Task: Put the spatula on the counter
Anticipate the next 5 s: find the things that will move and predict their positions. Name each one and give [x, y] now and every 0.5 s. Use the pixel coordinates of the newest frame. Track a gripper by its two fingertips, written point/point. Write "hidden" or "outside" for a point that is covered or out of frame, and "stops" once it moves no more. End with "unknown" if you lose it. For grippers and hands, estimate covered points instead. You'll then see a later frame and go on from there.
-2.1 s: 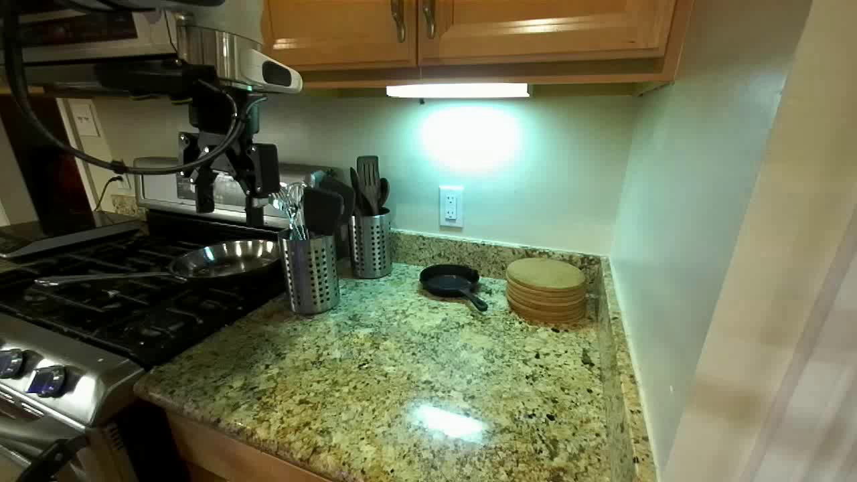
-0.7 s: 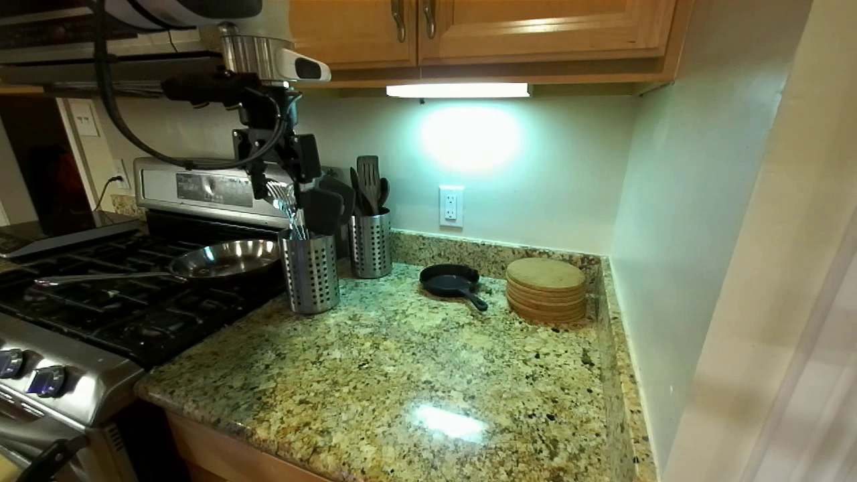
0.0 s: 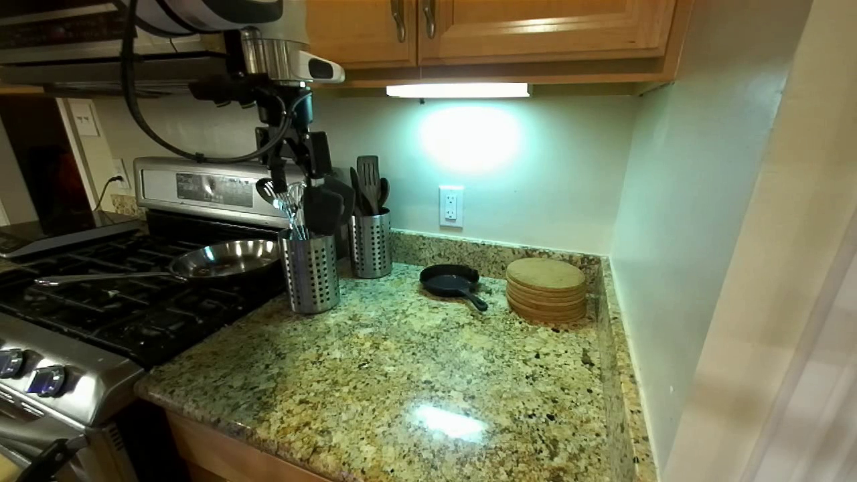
gripper: [317, 201]/[284, 193] [317, 200]/[300, 189] [303, 197]/[304, 180] [298, 201]/[309, 183] [302, 204]/[314, 187] [304, 204]/[316, 186] [308, 205]/[320, 187] [318, 215]/[332, 196] [322, 223]/[335, 205] [328, 219]/[334, 210] [330, 216]/[332, 214]

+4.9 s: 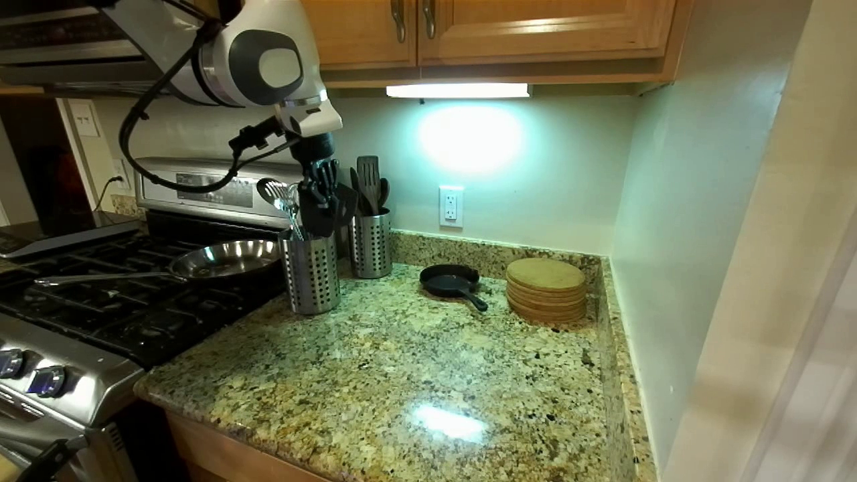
black spatula: [316, 228] [320, 226] [324, 225] [332, 224] [335, 224] [335, 224] [336, 224] [338, 225] [343, 224] stops
gripper: [330, 216]/[331, 214] [326, 213]/[328, 210] [322, 199]/[323, 197] [318, 176]/[319, 174] [322, 183]/[325, 172] [333, 194]/[340, 173] [335, 208]/[342, 188] [338, 217]/[342, 204] [344, 214]/[347, 198] [353, 216]/[353, 204] [352, 209]/[351, 207]

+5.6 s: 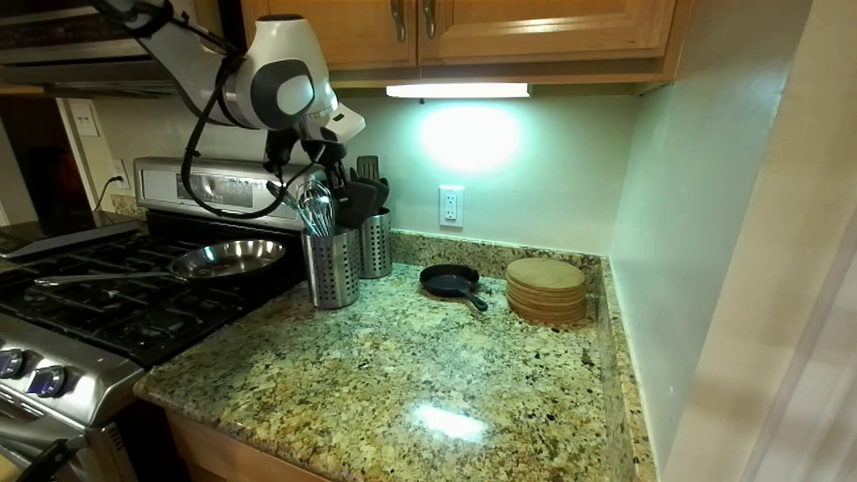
gripper: [347, 207]/[347, 205] [327, 207]/[327, 204] [319, 212]/[319, 210] [320, 212]/[317, 198] [316, 214]/[312, 191] [315, 230]/[314, 208] [320, 247]/[321, 226] [325, 258]/[326, 242] [329, 254]/[329, 249] [329, 253]/[329, 252] [323, 256]/[323, 254]

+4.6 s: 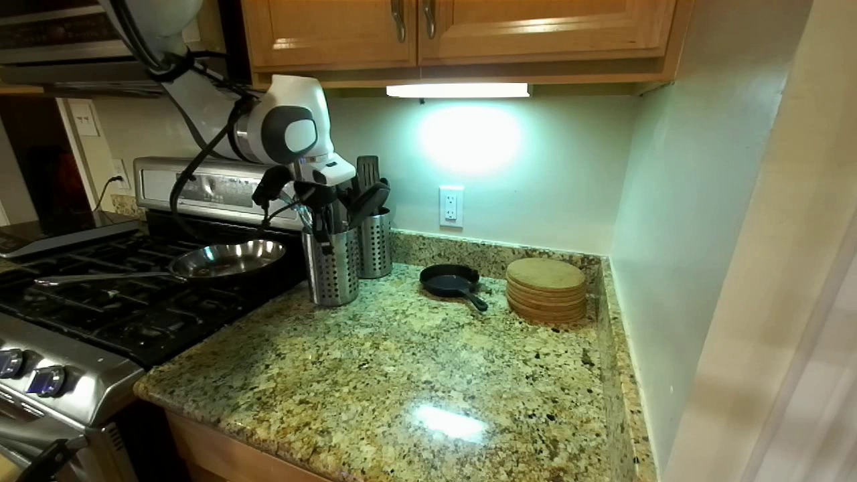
perforated steel utensil holder: [331, 266] [325, 269] [312, 276] [301, 283] [291, 289] [281, 295] stops
black spatula: [358, 218] [352, 219] [340, 225] [329, 230] [319, 235] [309, 241] stops
gripper: [328, 254]/[328, 252] [321, 257]/[322, 255] [306, 274]/[307, 272] [282, 293]/[283, 291] [265, 306]/[274, 294] [275, 289]/[290, 265] [285, 267]/[299, 241] [296, 244]/[309, 218] [314, 231]/[325, 204] [342, 222]/[353, 194] [354, 218]/[359, 189]

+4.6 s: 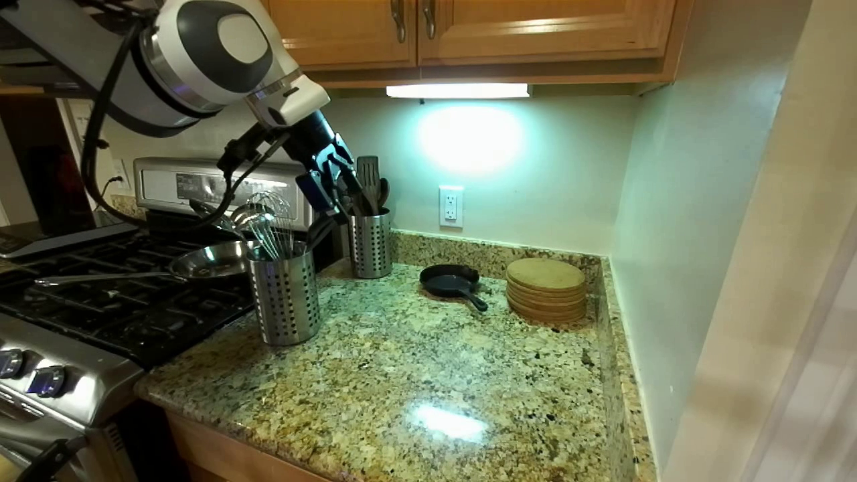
perforated steel utensil holder: [284, 295] [284, 295] [284, 295] [284, 295] [284, 295] [284, 295] [284, 295] [269, 295] [261, 295] stops
black spatula: [311, 237] [311, 237] [311, 237] [311, 237] [311, 237] [311, 237] [311, 237] [300, 234] [293, 233] stops
gripper: [346, 220]/[357, 192] [355, 218]/[359, 190] [355, 218]/[358, 190] [367, 213]/[366, 184] [375, 221]/[367, 191] [366, 230]/[355, 202] [368, 231]/[356, 204] [357, 230]/[343, 203] [352, 228]/[334, 202] [387, 236]/[369, 210] [380, 244]/[364, 218]

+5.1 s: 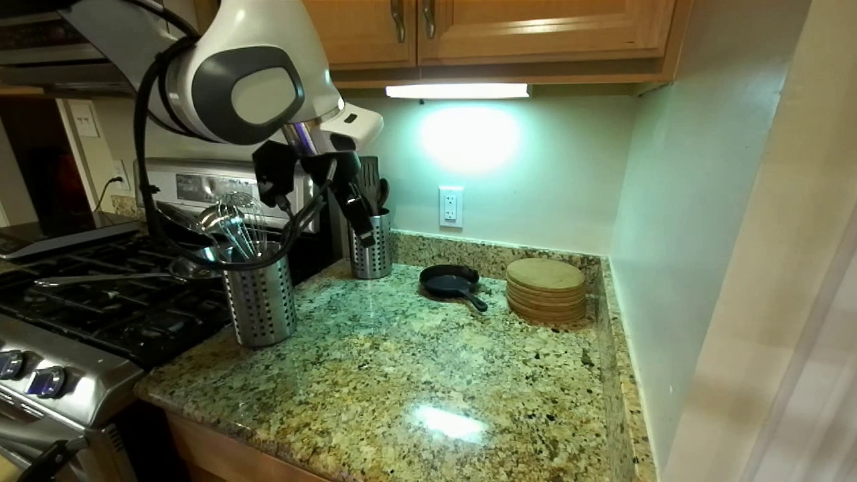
gripper: [371, 243]/[356, 217] [362, 224]/[342, 207] [357, 189]/[330, 179] [356, 191]/[330, 181] [318, 185]/[285, 177] [283, 177]/[243, 169] [272, 178]/[229, 171] [297, 182]/[252, 177] [316, 187]/[271, 181] [328, 191]/[283, 185] [332, 200]/[288, 193]

